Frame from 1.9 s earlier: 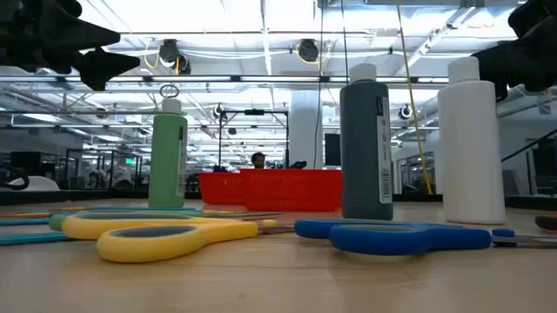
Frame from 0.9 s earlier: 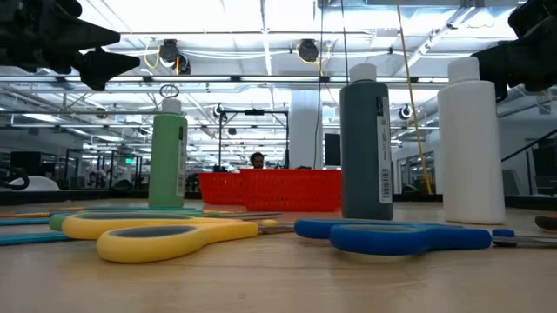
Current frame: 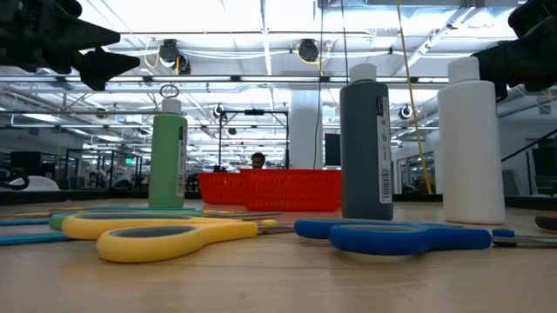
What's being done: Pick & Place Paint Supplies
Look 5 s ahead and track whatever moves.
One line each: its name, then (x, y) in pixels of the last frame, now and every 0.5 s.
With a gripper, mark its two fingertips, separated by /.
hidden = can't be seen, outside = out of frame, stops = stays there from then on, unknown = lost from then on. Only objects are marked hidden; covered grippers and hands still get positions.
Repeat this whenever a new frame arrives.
white paint bottle: (471, 146) (471, 146) (471, 146) (471, 146) (471, 146) (471, 146) (471, 146) (470, 146) (465, 145) (458, 138) (421, 100)
robot's left gripper: (141, 61)/(121, 37) (141, 61)/(121, 38) (141, 61)/(121, 37) (141, 61)/(121, 38) (141, 61)/(121, 38) (141, 61)/(121, 37) (141, 61)/(121, 37) (141, 61)/(121, 37) (141, 55)/(121, 30) (140, 30)/outside (162, 6)/outside
robot's right gripper: (468, 70)/(454, 80) (468, 70)/(454, 80) (467, 72)/(452, 77) (478, 30)/(460, 34) (483, 12)/(462, 32) (508, 65)/(457, 95) (517, 171)/(476, 181) (505, 184)/(466, 191) (494, 219)/(453, 212) (460, 195)/(440, 192) (409, 120)/(404, 125)

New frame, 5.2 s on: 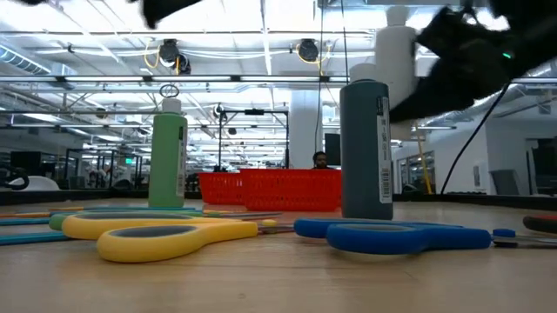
white paint bottle: (398, 78) (387, 82) (378, 84) (378, 85) (343, 61) (293, 79) (257, 122) (235, 143) (226, 157) (226, 163) (226, 163)
robot's left gripper: outside (337, 5)/outside (368, 43)/(386, 24) (372, 36)/(382, 26) (344, 8)/outside (282, 38)/(288, 34) (255, 105)/(260, 101) (232, 113)/(238, 110) (229, 122)/(235, 120) (231, 133)/(238, 131) (227, 134)/(245, 129)
robot's right gripper: (384, 116)/(382, 118) (375, 121)/(375, 120) (375, 121)/(375, 120) (375, 120)/(375, 120) (374, 111)/(375, 113) (383, 77)/(381, 87) stops

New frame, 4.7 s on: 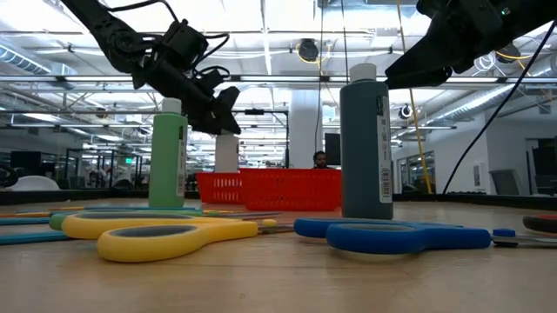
dark gray paint bottle: (366, 146) (366, 146) (366, 146) (366, 146) (365, 146) (364, 145) (362, 139) (360, 130) (360, 125) stops
robot's left gripper: (229, 134)/(240, 131) (230, 122)/(248, 115) (205, 72)/(220, 58) (183, 29)/(185, 2) (188, 29)/(190, 0) (200, 32)/(203, 3) (208, 45)/(212, 16) (257, 10)/outside (334, 52)/(345, 25) (347, 75)/(360, 53) (352, 68)/(362, 50)
robot's right gripper: (386, 74)/(384, 86) (387, 75)/(384, 86) (411, 90)/(401, 100) (448, 158)/(421, 165) (400, 206)/(371, 209) (380, 218)/(353, 209) (362, 196)/(348, 194) (352, 168)/(344, 172) (356, 168)/(348, 173) (353, 171)/(347, 173) (350, 164)/(343, 168)

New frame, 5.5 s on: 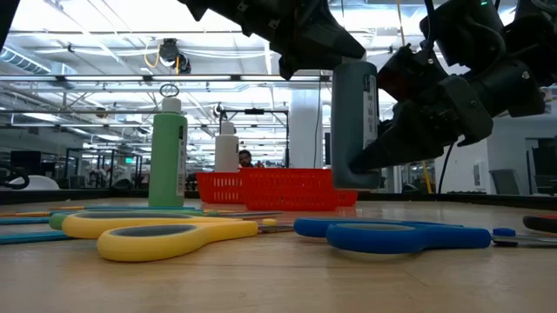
dark gray paint bottle: (355, 122) (320, 114) (285, 107) (263, 111) (260, 132) (258, 153) (259, 162) stops
robot's left gripper: (354, 64)/(359, 54) outside (267, 30)/(273, 25) (251, 83)/(258, 79) (245, 92)/(252, 89) (254, 118)/(262, 115) (252, 126)/(264, 122) (252, 111)/(267, 105) (231, 45)/(244, 34) (187, 59)/(192, 45) (158, 88)/(162, 76)

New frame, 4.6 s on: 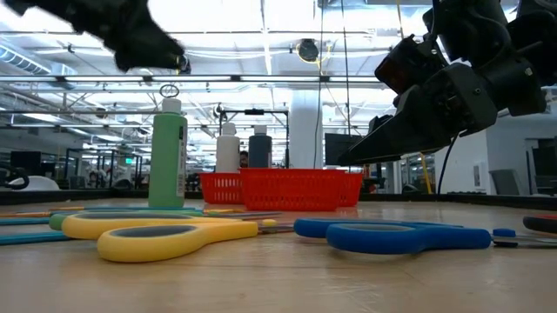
robot's left gripper: (180, 68)/(184, 54) (155, 98)/(159, 86) (141, 149)/(142, 142) (159, 103)/(161, 89) (168, 112)/(170, 102) (174, 112)/(176, 105) (179, 106)/(180, 99) (180, 110)/(183, 103) stops

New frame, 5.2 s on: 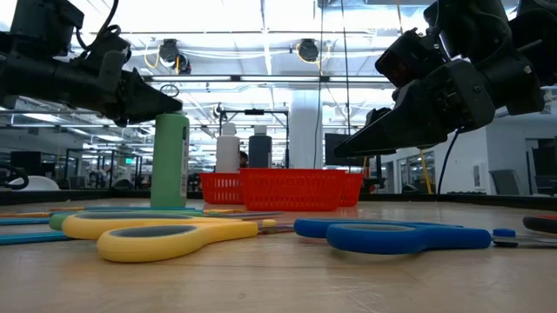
green paint bottle: (171, 157) (171, 157) (193, 118) (228, 87) (241, 108) (254, 129) (262, 146) (260, 157) (260, 163) stops
robot's left gripper: (180, 110)/(183, 103) (181, 109)/(182, 105) (196, 64)/(199, 59) (229, 46)/(234, 42) (257, 77)/(263, 75) (264, 99)/(270, 98) (264, 102)/(270, 99) (264, 118)/(271, 116) (262, 120)/(273, 116) (262, 105)/(276, 99) (247, 37)/(254, 25)

